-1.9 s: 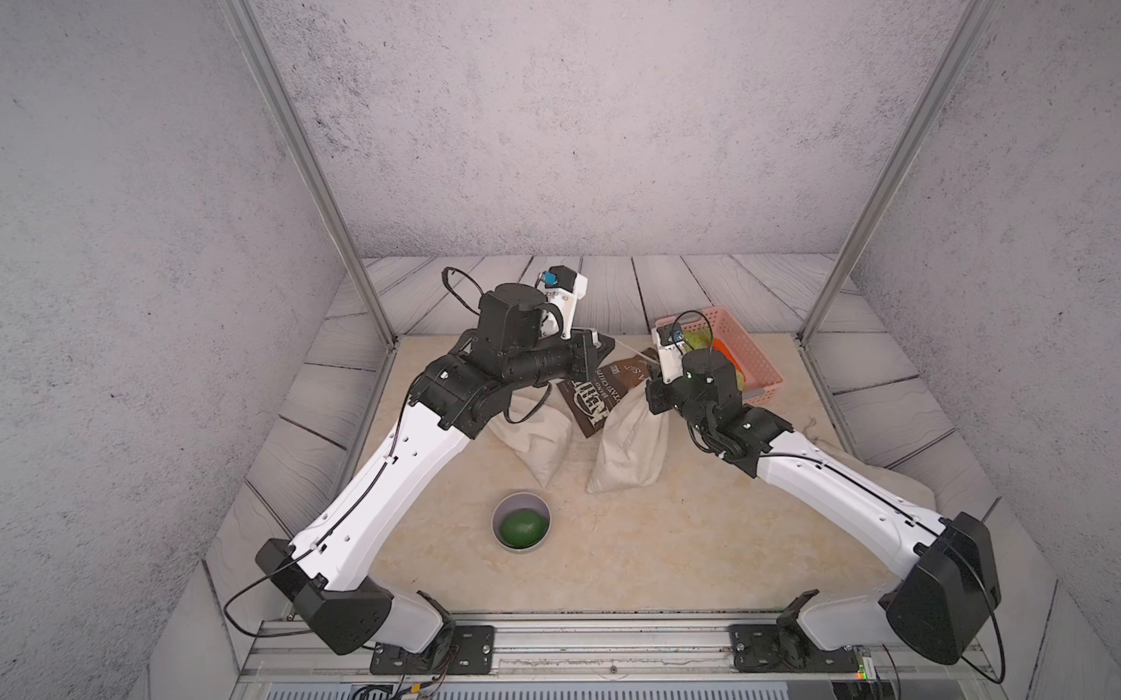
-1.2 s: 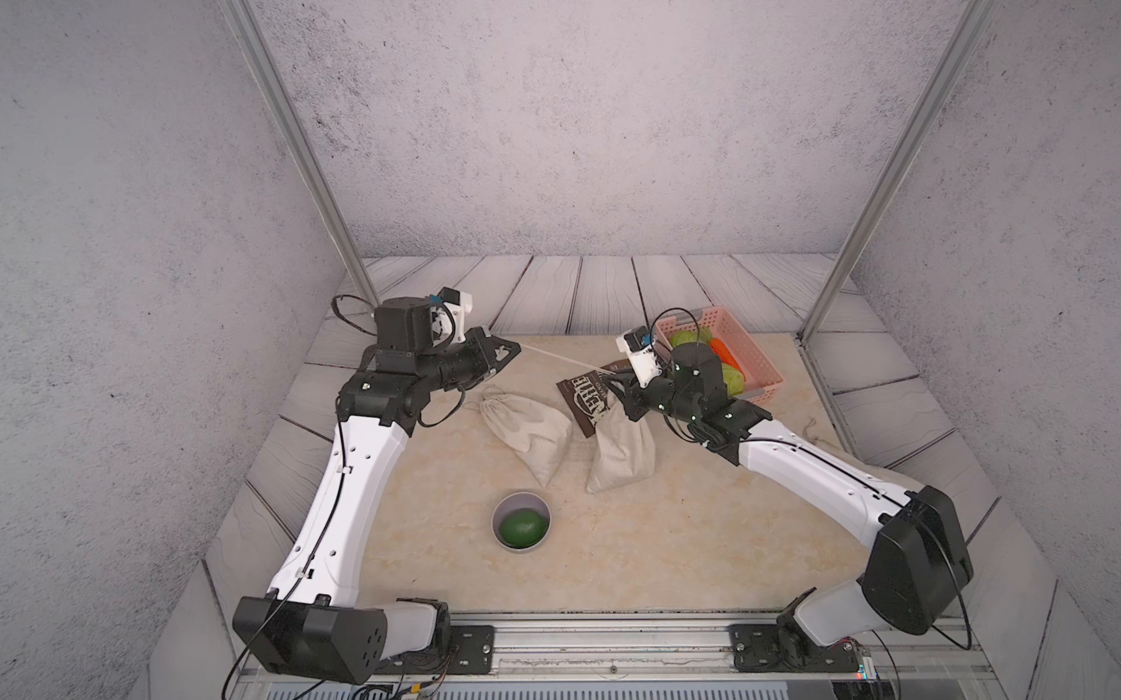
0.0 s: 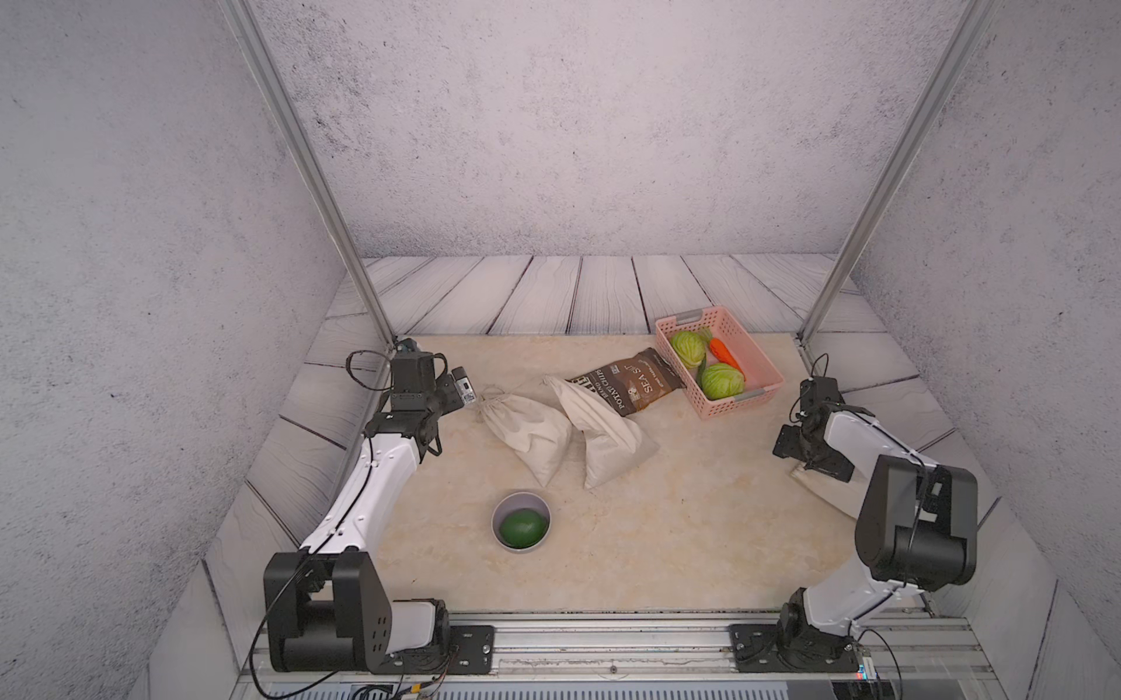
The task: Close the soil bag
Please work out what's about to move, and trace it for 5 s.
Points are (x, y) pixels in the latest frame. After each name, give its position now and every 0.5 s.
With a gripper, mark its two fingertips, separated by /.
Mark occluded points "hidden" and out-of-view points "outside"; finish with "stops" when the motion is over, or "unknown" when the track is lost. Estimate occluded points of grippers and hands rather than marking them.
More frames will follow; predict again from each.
cream cloth drawstring bag: (606, 434) (606, 434) (606, 434) (606, 437) (590, 443) (580, 441) (575, 441) (565, 438) stops
cream cloth drawstring bag: (865, 490) (862, 495) (837, 495) (681, 444) (650, 455) (645, 455) (639, 451) (619, 448) (615, 449) stops
robot's left gripper: (421, 397)/(465, 379) (492, 381)/(535, 376) (536, 384)/(576, 387) (559, 393)/(599, 405) (575, 383)/(608, 404) (620, 406)/(650, 445) (629, 409)/(630, 410) (597, 403)/(598, 404) (598, 410)/(599, 411) (601, 412)/(601, 413) (588, 405)/(589, 406)
robot's right gripper: (789, 453)/(835, 474) (806, 473)/(806, 473) (759, 431)/(759, 432) (674, 414)/(674, 414) (666, 451)/(667, 450) (652, 414)/(652, 414) (637, 397)/(648, 394) (684, 361)/(712, 353) (652, 398)/(669, 370) (635, 400)/(642, 378) (656, 370)/(656, 370)

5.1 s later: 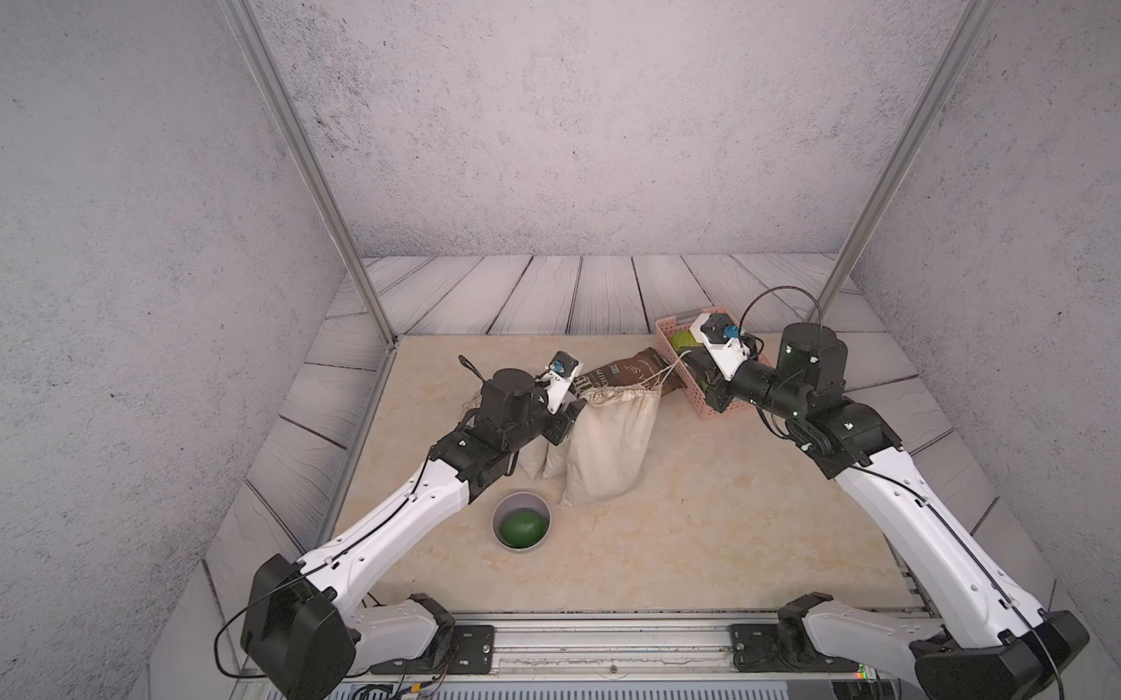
cream cloth drawstring bag: (557, 436) (557, 436) (551, 423) (545, 411) stops
robot's left gripper: (582, 402)/(583, 403) (580, 369)/(617, 405) (638, 362)/(666, 392) (647, 380)/(648, 382) (617, 394)/(626, 398) (575, 410)/(591, 412) (542, 422)/(571, 429) (617, 388)/(656, 425) (649, 370)/(668, 386) (628, 399)/(631, 401) (588, 407)/(599, 410)
robot's right gripper: (667, 363)/(667, 362) (664, 361)/(665, 361) (657, 366)/(658, 365) (689, 370)/(689, 370) (751, 381)/(752, 381) (772, 383)/(773, 383) (747, 374)/(748, 374) (744, 356)/(744, 356) (757, 360)/(757, 360) (753, 390)/(754, 390) (755, 391)/(755, 391)

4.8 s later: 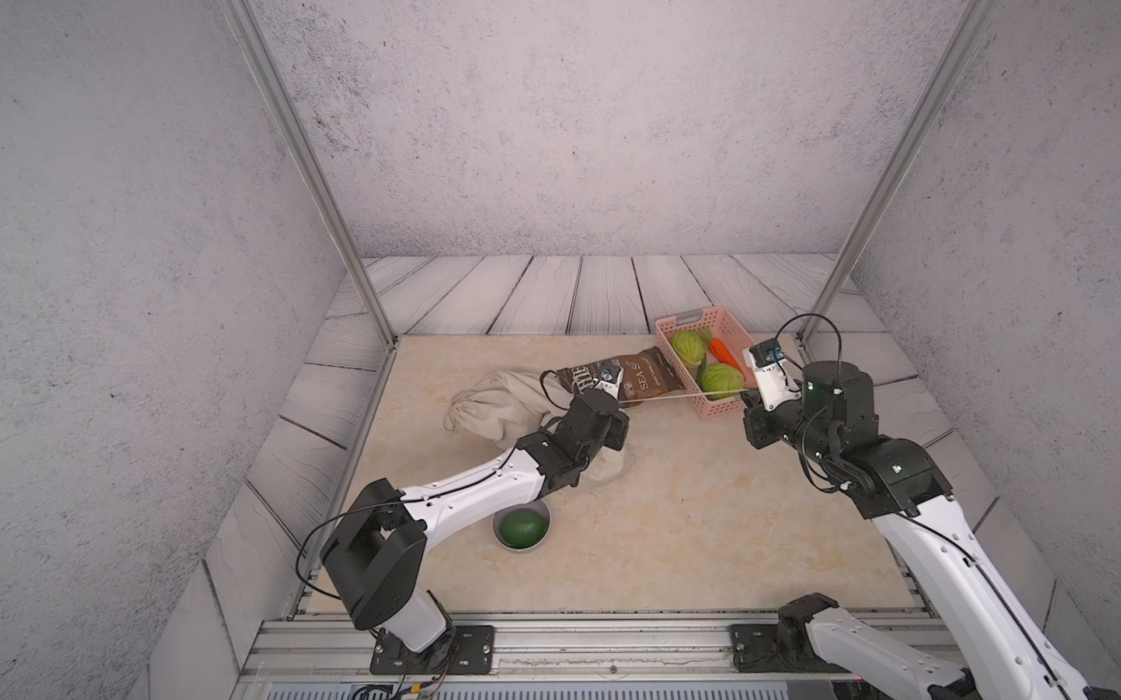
robot's left gripper: (606, 404)/(613, 407) (558, 420)/(588, 430) (600, 410)/(638, 446) (644, 387)/(667, 422) (651, 396)/(652, 397) (635, 413)/(637, 414) (621, 414)/(625, 415) (559, 412)/(592, 424) (449, 400)/(498, 388) (367, 465)/(410, 434) (403, 438)/(450, 426)
robot's right gripper: (748, 393)/(748, 393) (757, 384)/(757, 384) (729, 368)/(729, 368) (736, 366)/(737, 366) (755, 371)/(756, 371) (757, 393)/(758, 393) (746, 401)/(746, 401) (712, 431)/(726, 431) (761, 423)/(804, 438) (755, 437)/(799, 451) (732, 415)/(775, 417)

